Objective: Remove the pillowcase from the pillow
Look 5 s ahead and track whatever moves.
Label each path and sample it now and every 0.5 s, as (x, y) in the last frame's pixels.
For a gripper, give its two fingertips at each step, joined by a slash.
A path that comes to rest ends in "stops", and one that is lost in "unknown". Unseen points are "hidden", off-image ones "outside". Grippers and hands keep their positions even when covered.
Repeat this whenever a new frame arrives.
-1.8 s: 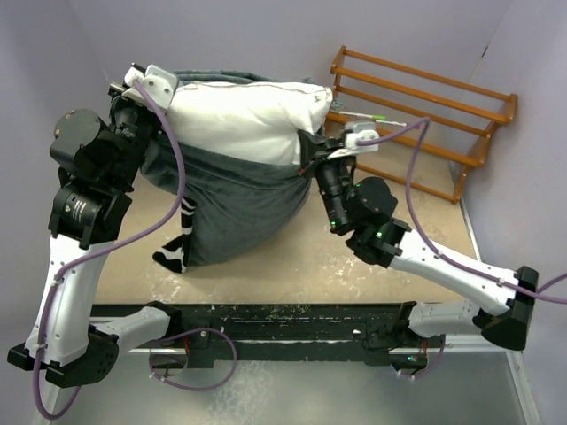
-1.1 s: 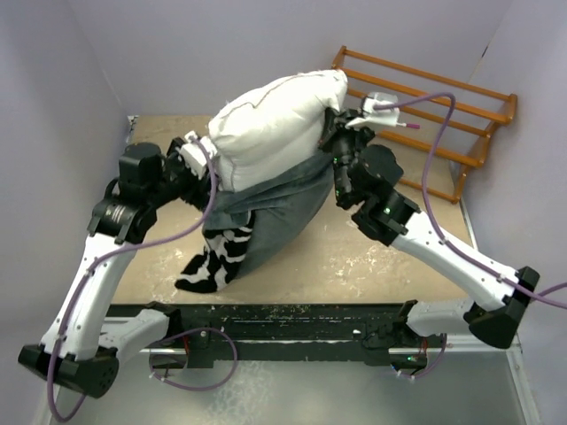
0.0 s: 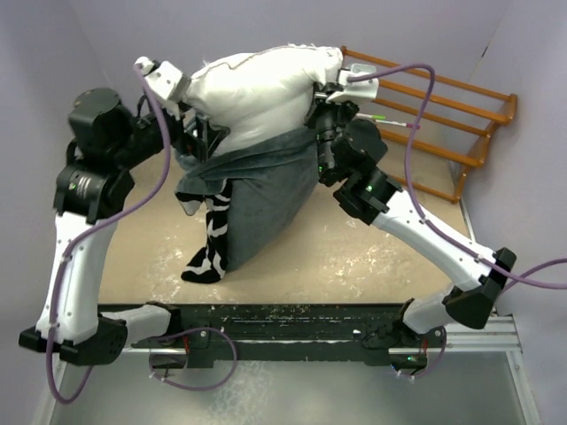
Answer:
white pillow: (256, 142) (263, 137) (269, 148) (271, 157) (271, 165) (273, 164) (273, 164) (273, 157) (275, 149) (270, 139) (241, 149)
grey pillowcase with zebra pattern: (248, 195) (251, 188) (254, 195) (256, 202) (258, 208) (259, 206) (260, 204) (262, 201) (264, 201) (258, 193) (242, 197)
robot's left gripper: (197, 103)/(229, 128) (232, 98)/(233, 99) (235, 112)/(235, 113) (235, 128)/(235, 130) (238, 137)/(239, 138) (219, 120)/(233, 163) (201, 160)/(211, 200) (207, 175)/(208, 177) (205, 204)/(205, 204) (197, 145)/(211, 185) (184, 79)/(215, 128)
robot's right gripper: (322, 80)/(322, 80) (313, 100)/(322, 99) (272, 110)/(302, 66) (253, 139)/(272, 95) (268, 141)/(288, 93) (271, 117)/(271, 116) (272, 114)/(273, 113) (271, 111)/(272, 110) (286, 83)/(287, 82) (299, 61)/(300, 61) (222, 102)/(223, 101)

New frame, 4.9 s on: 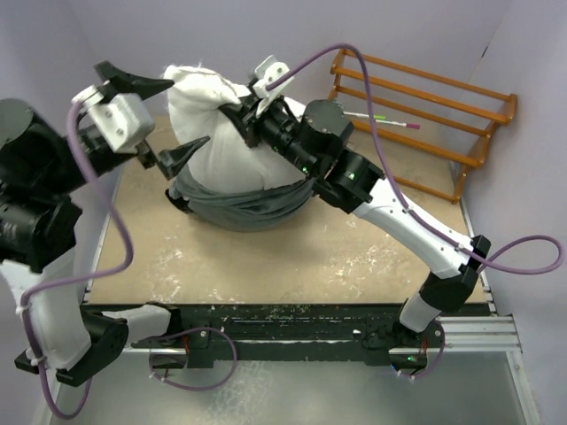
white pillow: (240, 148) (244, 154) (245, 152) (246, 148) (246, 145) (241, 135) (234, 123) (226, 111) (219, 104) stops
grey pillowcase with zebra pattern: (242, 197) (243, 200) (245, 198) (247, 195) (247, 193) (245, 188) (241, 183) (237, 176) (233, 168) stops
robot's left gripper: (179, 82)/(211, 133) (190, 90)/(216, 136) (209, 130)/(209, 130) (197, 114)/(197, 115) (194, 114)/(195, 115) (187, 100)/(187, 101) (167, 73)/(168, 73) (152, 59)/(153, 59) (152, 57)/(153, 58) (155, 62)/(156, 62) (154, 64)/(155, 65)
robot's right gripper: (226, 99)/(227, 98) (212, 120)/(213, 119) (212, 133)/(221, 116) (333, 112)/(357, 105) (317, 138)/(330, 133) (319, 149)/(319, 149) (324, 187)/(324, 187) (324, 185)/(338, 188) (298, 181)/(314, 178) (295, 154)/(309, 150) (305, 147)/(305, 147)

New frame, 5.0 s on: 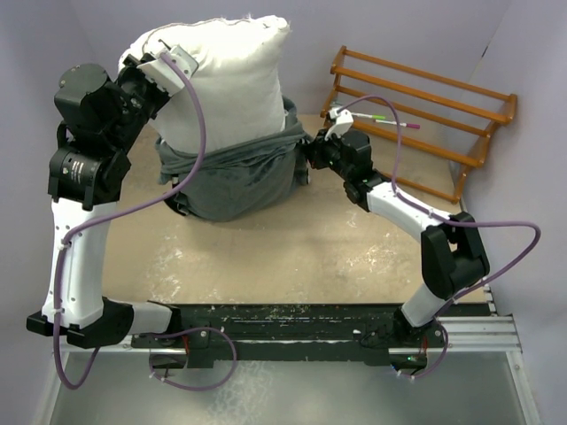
white pillow: (221, 108) (223, 112) (221, 115) (221, 117) (220, 118) (219, 119) (222, 123) (225, 123) (237, 138) (242, 158) (288, 150)
grey pillowcase with zebra pattern: (233, 169) (234, 180) (230, 183) (227, 187) (227, 188) (227, 189) (228, 197) (228, 199) (230, 203) (233, 210) (237, 192)
robot's left gripper: (154, 64)/(155, 65) (152, 52)/(153, 52) (156, 49)/(157, 50) (157, 61)/(158, 61) (158, 64)/(159, 65) (158, 65)/(159, 65) (159, 67)/(160, 68) (165, 68)/(166, 68) (190, 85)/(191, 86) (209, 124)/(210, 125) (192, 120)/(215, 160)
robot's right gripper: (305, 147)/(305, 147) (304, 205)/(304, 205) (313, 193)/(324, 195) (264, 162)/(286, 144) (242, 180)/(255, 155) (241, 168)/(245, 159) (246, 210)/(246, 210) (237, 244)/(245, 229) (241, 101)/(277, 49) (210, 151)/(223, 104) (298, 101)/(299, 99)

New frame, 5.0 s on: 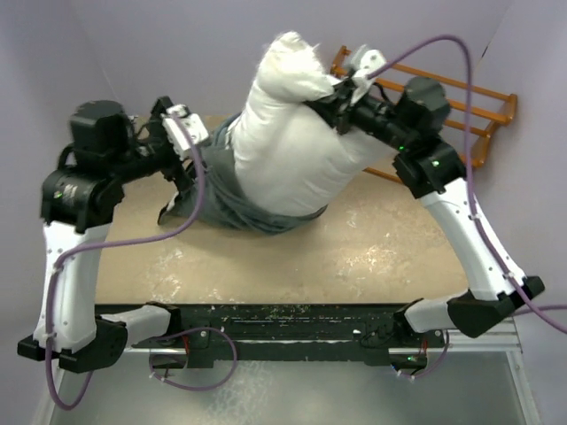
white pillow: (292, 149) (289, 157) (291, 152) (302, 137) (310, 136) (312, 133) (327, 119) (396, 91) (372, 98) (297, 109) (262, 144)
grey pillowcase with zebra pattern: (237, 190) (239, 195) (239, 193) (232, 187) (223, 206) (219, 207) (221, 209) (218, 214) (223, 202) (225, 197) (225, 198)
robot's left gripper: (193, 125)/(215, 164) (183, 160)/(197, 188) (197, 187)/(200, 195) (174, 178)/(174, 178) (148, 178)/(148, 178) (130, 183)/(130, 183) (130, 185)/(130, 185) (129, 192)/(129, 192) (132, 94)/(164, 112) (105, 136)/(138, 147) (102, 146)/(137, 155)
robot's right gripper: (300, 100)/(302, 98) (295, 119)/(296, 116) (300, 113)/(301, 110) (326, 88)/(327, 86) (362, 70)/(364, 68) (387, 64)/(390, 63) (419, 55)/(422, 55) (494, 33)/(497, 33) (448, 19)/(450, 19) outside (340, 71)/(342, 72)

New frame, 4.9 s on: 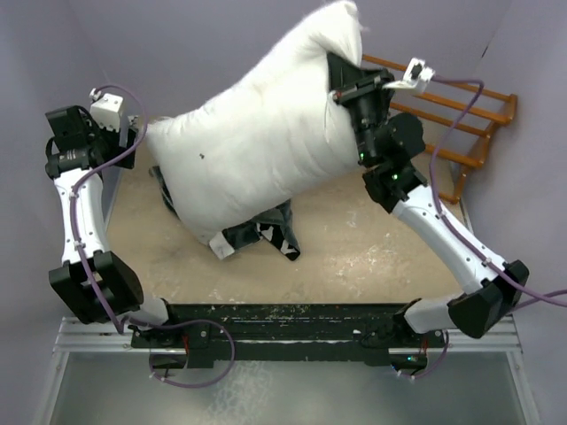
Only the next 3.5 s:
white pillow: (259, 137) (289, 193) (292, 192) (297, 191) (295, 192) (290, 194) stops
grey pillowcase with zebra pattern: (225, 197) (222, 199) (221, 200) (217, 202) (217, 203) stops
robot's left gripper: (100, 144)/(134, 153) (120, 165)/(151, 172) (149, 192)/(177, 198) (170, 208)/(197, 216) (177, 222)/(204, 233) (169, 226)/(198, 233) stops
robot's right gripper: (335, 51)/(337, 52) (371, 169)/(393, 186) (417, 193)/(444, 216) (417, 210)/(445, 231) (409, 211)/(438, 227) (383, 215)/(417, 217) (385, 220)/(418, 223) (386, 219)/(419, 223)

